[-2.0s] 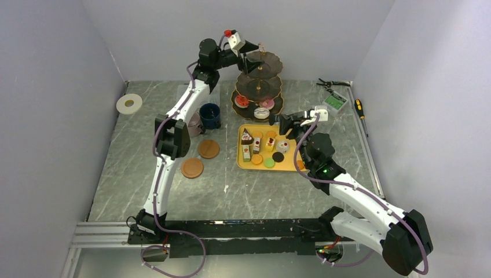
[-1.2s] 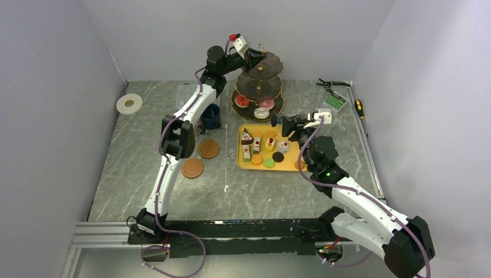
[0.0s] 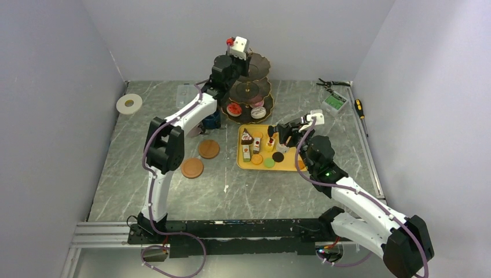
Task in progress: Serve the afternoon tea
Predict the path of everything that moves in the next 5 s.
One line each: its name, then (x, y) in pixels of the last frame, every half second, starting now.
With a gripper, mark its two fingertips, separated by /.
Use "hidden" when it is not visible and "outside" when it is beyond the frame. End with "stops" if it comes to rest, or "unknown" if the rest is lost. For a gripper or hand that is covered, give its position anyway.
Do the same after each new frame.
red donut: (234, 109) (236, 110) (236, 110) (236, 110) (242, 113) (252, 116) (257, 116) (259, 114) stops
white donut: (259, 112) (259, 112) (259, 112) (259, 112) (262, 110) (266, 105) hidden hidden hidden hidden hidden
pink donut: (256, 102) (256, 102) (256, 102) (256, 102) (256, 99) (253, 96) (250, 98) (247, 99) stops
black tongs: (280, 131) (280, 132) (280, 133) (280, 135) (280, 135) (281, 136) (280, 138) (278, 141) (275, 142) (272, 143) (276, 140)
robot's left gripper: (249, 56)/(251, 57) (241, 61)/(257, 71) (241, 53)/(250, 66) (250, 54)/(254, 65) (251, 54)/(253, 58) (257, 59)/(257, 61) (260, 62)/(261, 62) (252, 62)/(253, 63) (246, 60)/(251, 64) (238, 54)/(254, 68) (221, 47)/(241, 61)
robot's right gripper: (279, 124)/(291, 122) (278, 125)/(290, 123) (279, 125)/(291, 124) (279, 127)/(291, 125) (278, 127)/(291, 125) (280, 127)/(292, 125) (279, 132)/(291, 130) (274, 135)/(286, 133) (271, 134)/(280, 132) (267, 134)/(280, 131) (274, 131)/(279, 130)

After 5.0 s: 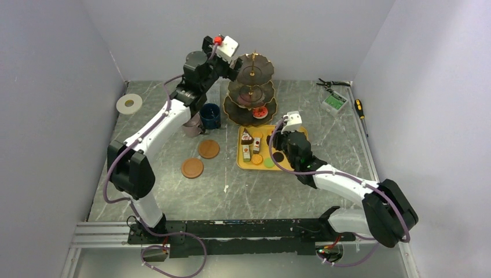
red donut: (260, 112) (260, 112) hidden hidden hidden hidden (267, 103) (267, 103) (267, 103) hidden hidden
yellow roll cake: (270, 144) (259, 124) (249, 118) hidden hidden hidden (263, 112) (264, 111) (264, 111) hidden hidden
black tongs: (276, 140) (267, 125) (259, 120) hidden hidden hidden (259, 131) (256, 141) stops
robot's left gripper: (220, 47)/(240, 61) (199, 46)/(221, 58) (197, 51)/(218, 62) (196, 54)/(218, 65) (197, 54)/(218, 65) (196, 54)/(218, 65) (196, 53)/(218, 65) (198, 61)/(218, 73) (202, 65)/(221, 78) stops
robot's right gripper: (274, 131)/(279, 130) (266, 120)/(272, 118) (250, 111)/(255, 109) (249, 108)/(254, 106) (259, 105)/(265, 103) (258, 108)/(274, 105) (268, 111)/(284, 109) (268, 124)/(278, 124) (262, 130)/(270, 131) (264, 133)/(273, 135) (264, 127)/(275, 130)

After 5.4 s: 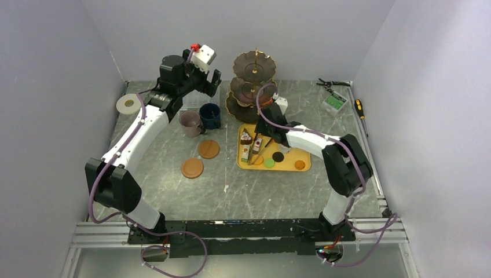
black tongs: (259, 143) (260, 141) (259, 141) (264, 141) (261, 146) (251, 153) (249, 151) (249, 130) (248, 106) (248, 82) (252, 82)
robot's left gripper: (202, 67)/(221, 80) (202, 67)/(220, 80) (201, 67)/(220, 80) (211, 76)/(225, 93) (228, 109)/(226, 133) (228, 125)/(223, 147) (226, 139)/(224, 144) (231, 140)/(230, 141) (231, 115)/(231, 115) (229, 98)/(230, 98) (230, 96)/(230, 97)
robot's right gripper: (257, 127)/(267, 130) (257, 130)/(258, 130) (256, 125)/(257, 125) (254, 121)/(255, 121) (248, 142)/(248, 142) (234, 152)/(234, 152) (228, 147)/(229, 146) (225, 147)/(234, 130) (243, 114)/(261, 92) (249, 123)/(262, 109) (241, 101)/(252, 86)

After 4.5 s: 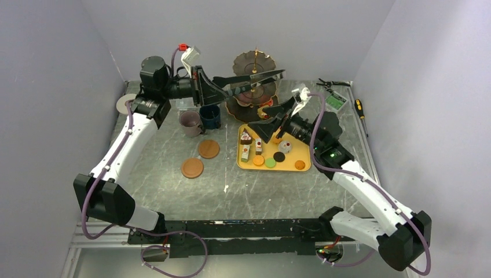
black tongs: (248, 81) (252, 82) (255, 84) (257, 86) (256, 87) (255, 89) (255, 88) (261, 89) (275, 111) (281, 130) (281, 135)
robot's left gripper: (229, 97)/(230, 97) (230, 96)/(230, 97) (231, 100)/(231, 101) (232, 103)/(231, 104) (232, 105)/(232, 106) (231, 105)/(231, 106) (231, 103)/(231, 105) (223, 86)/(231, 104) (206, 86)/(220, 102) (199, 97)/(214, 110) (194, 98)/(210, 110)
robot's right gripper: (248, 123)/(262, 109) (241, 100)/(252, 85) (243, 96)/(250, 78) (237, 99)/(247, 78) (238, 100)/(245, 78) (237, 98)/(240, 79) (236, 95)/(239, 84) (245, 85)/(253, 78) (268, 105)/(280, 102) (276, 133)/(292, 131) (278, 135)/(294, 134)

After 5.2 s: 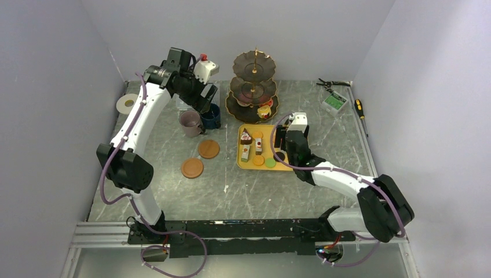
white round cake: hidden hidden (258, 119) (251, 118) hidden hidden hidden (248, 113) stops
brown and white cake bar: (259, 146) (259, 146) (259, 146) (259, 146) hidden hidden (259, 146) (260, 142) (264, 130) (268, 118) (272, 103)
black tongs: (282, 137) (282, 137) (273, 126) (261, 119) hidden hidden (258, 124) (263, 135) (269, 128) (274, 121) (279, 109)
robot's right gripper: (279, 133)/(295, 133) (282, 135)/(292, 135) (271, 112)/(281, 112) (253, 112)/(262, 111) (248, 109)/(257, 109) (245, 107)/(262, 108) (249, 114)/(264, 112) (259, 134)/(272, 132) (256, 141)/(268, 139) (259, 139)/(267, 137) (278, 102)/(287, 101)

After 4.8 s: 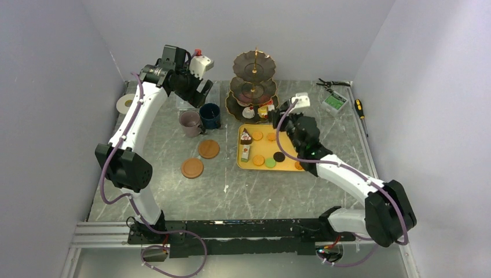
brown and white cake bar: (271, 110) (274, 90) (270, 84) (266, 85) stops
green cake bar: (245, 153) (245, 153) (245, 153) (245, 153) (245, 153) (245, 153) (245, 153) hidden hidden (267, 109) (265, 91)
black tongs: (278, 116) (283, 94) (279, 87) (274, 88) (271, 89) (269, 103) (252, 142) (250, 155) (256, 147) (275, 117) (275, 99)
robot's right gripper: (272, 111)/(281, 109) (280, 90)/(288, 88) (272, 79)/(280, 77) (269, 80)/(275, 78) (265, 82)/(275, 79) (266, 95)/(277, 91) (244, 140)/(256, 134) (241, 151)/(253, 145) (247, 143)/(255, 140) (273, 111)/(282, 108) (267, 94)/(275, 91)

